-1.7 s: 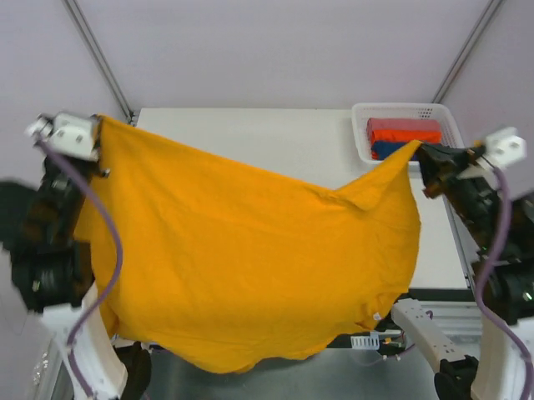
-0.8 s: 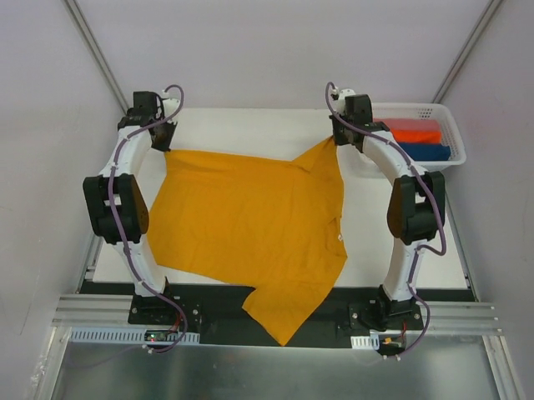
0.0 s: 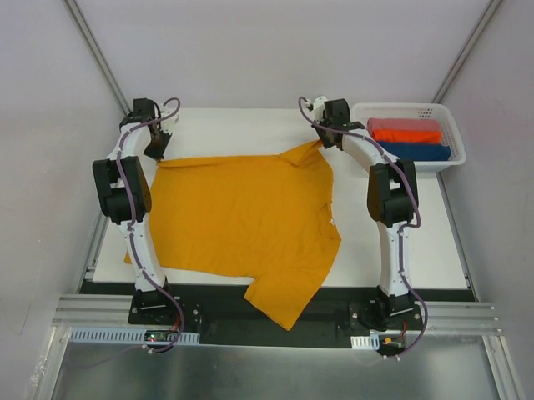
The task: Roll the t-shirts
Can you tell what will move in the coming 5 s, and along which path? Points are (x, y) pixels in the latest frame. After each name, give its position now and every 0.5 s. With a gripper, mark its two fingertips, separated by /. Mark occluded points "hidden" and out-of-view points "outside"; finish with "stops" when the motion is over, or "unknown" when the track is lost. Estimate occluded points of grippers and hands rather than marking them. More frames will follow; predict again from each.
yellow-orange t-shirt: (243, 223) (244, 221) (246, 216) (247, 220) (247, 227) (246, 231) (245, 234) stops
robot's left gripper: (158, 158)/(159, 159) (160, 152)/(160, 153) (161, 138)/(162, 138) (160, 141)/(161, 142) (159, 153)/(160, 153) (157, 154)/(158, 155) (158, 170)/(159, 171) (153, 185)/(153, 186) (145, 174)/(153, 180) (162, 180)/(169, 181) (166, 184)/(172, 184)
robot's right gripper: (326, 140)/(326, 140) (326, 137)/(326, 137) (335, 136)/(335, 136) (340, 157)/(340, 157) (341, 181)/(341, 181) (338, 199)/(338, 199) (335, 215)/(335, 215) (330, 229)/(330, 229) (335, 181)/(346, 178) (330, 183)/(342, 179) (323, 186)/(333, 180)

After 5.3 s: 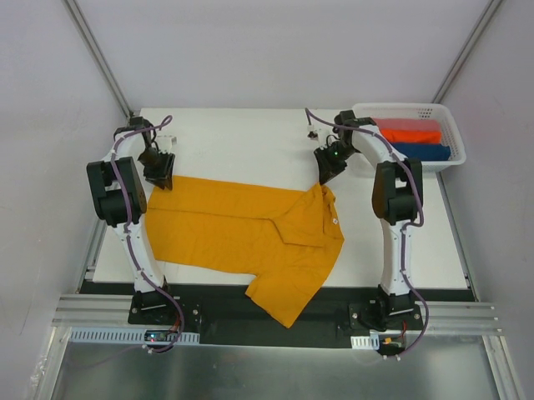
yellow-orange t-shirt: (245, 237) (248, 233) (249, 231) (250, 228) stops
robot's left gripper: (165, 187)/(171, 188) (161, 192)/(165, 192) (164, 181)/(167, 181) (170, 182)/(170, 182) (165, 176)/(166, 176) (203, 159)/(209, 159) (271, 202)/(279, 202) (287, 223)/(295, 221) (293, 219)/(294, 219) stops
robot's right gripper: (321, 183)/(323, 183) (342, 181)/(342, 181) (347, 178)/(349, 178) (339, 198)/(339, 198) (346, 183)/(346, 183) (329, 183)/(339, 179) (334, 182)/(344, 182) (332, 193)/(342, 194) (331, 204)/(339, 206) (323, 223)/(330, 225) (324, 227)/(331, 228)

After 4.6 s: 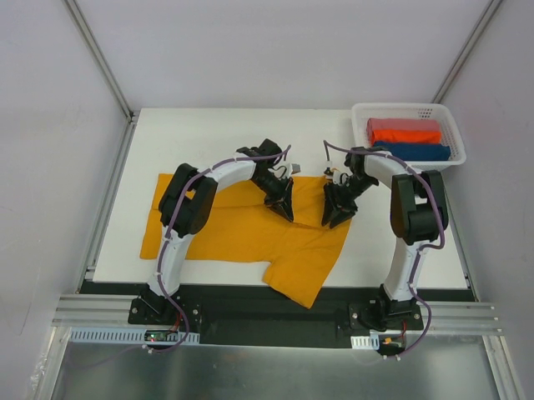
robot's left gripper: (294, 220)/(294, 220) (294, 219)/(295, 219) (293, 219)/(294, 219) (289, 216)/(290, 216) (281, 215)/(288, 215) (279, 219)/(284, 218) (287, 223)/(291, 222) (288, 221)/(289, 221) (276, 214)/(282, 214) (281, 195)/(283, 195) (293, 202)/(294, 202)
robot's right gripper: (323, 224)/(330, 226) (324, 228)/(330, 229) (324, 229)/(325, 229) (325, 227)/(325, 227) (324, 232)/(324, 232) (327, 232)/(327, 232) (327, 232)/(327, 232) (327, 229)/(327, 229) (327, 231)/(327, 231) (326, 227)/(333, 228) (340, 178)/(346, 179)

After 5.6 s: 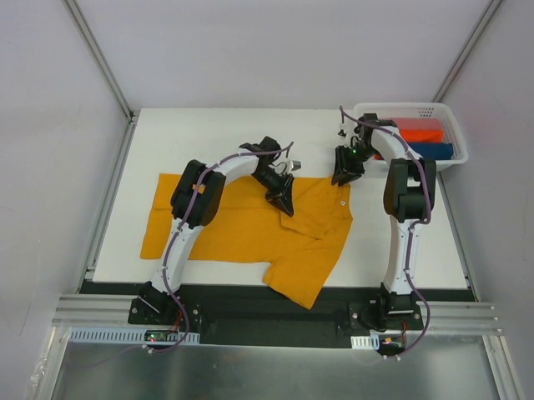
yellow-orange t-shirt: (252, 226) (251, 226) (251, 226) (251, 226) (251, 226) (247, 220) (241, 210) stops
robot's left gripper: (293, 214)/(294, 213) (281, 210)/(282, 210) (280, 207)/(282, 206) (270, 190)/(271, 190) (241, 181)/(241, 181) (222, 179)/(223, 179) (213, 164)/(215, 164) (245, 157)/(255, 160) (256, 201)/(266, 198) (261, 204)/(269, 200) (267, 206)/(272, 204)
robot's right gripper: (333, 183)/(339, 184) (335, 187)/(335, 187) (339, 192)/(348, 194) (344, 176)/(345, 176) (338, 180)/(338, 180) (343, 181)/(343, 181) (336, 171)/(336, 171) (334, 160)/(343, 153) (313, 219)/(315, 207) (307, 224)/(307, 213) (306, 221)/(306, 216)

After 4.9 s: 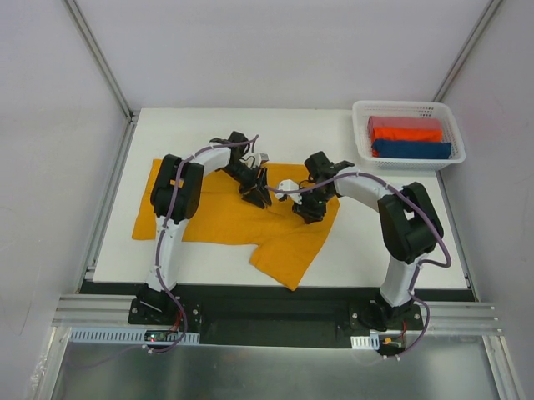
robot's left gripper: (266, 206)/(272, 203) (272, 205)/(273, 204) (274, 200)/(275, 200) (273, 197)/(273, 196) (273, 196)/(274, 196) (273, 196)/(274, 196) (273, 196)/(274, 196) (272, 196)/(273, 196) (264, 203)/(269, 198) (231, 172)/(233, 171) (274, 186)/(274, 186)
robot's right gripper: (306, 223)/(306, 216) (304, 215)/(304, 215) (305, 219)/(305, 219) (305, 223)/(306, 214) (299, 219)/(299, 211) (301, 222)/(301, 213) (302, 218)/(302, 218) (297, 219)/(297, 219) (303, 228)/(303, 221) (314, 186)/(317, 180) (321, 170)/(321, 170)

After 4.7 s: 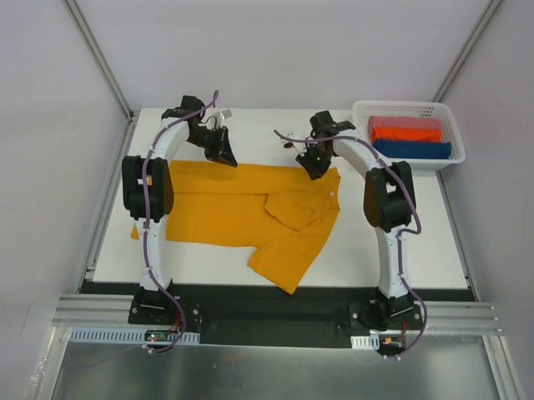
yellow-orange t-shirt: (241, 211) (241, 211) (241, 211) (238, 212) (239, 212) (243, 205) (248, 193) stops
robot's left gripper: (238, 165)/(239, 165) (283, 196)/(283, 195) (272, 207)/(272, 207) (256, 194)/(258, 192) (198, 169)/(199, 169) (198, 169)/(199, 169) (198, 157)/(206, 155) (183, 166)/(195, 168) (178, 214)/(191, 216) (170, 226)/(184, 228) (164, 225)/(179, 226)
robot's right gripper: (313, 179)/(314, 176) (321, 174)/(321, 174) (316, 173)/(317, 173) (323, 184)/(323, 184) (325, 181)/(325, 181) (328, 169)/(328, 169) (327, 155)/(333, 148) (314, 169)/(319, 155) (314, 257)/(308, 245) (301, 266)/(294, 256) (303, 270)/(298, 263)

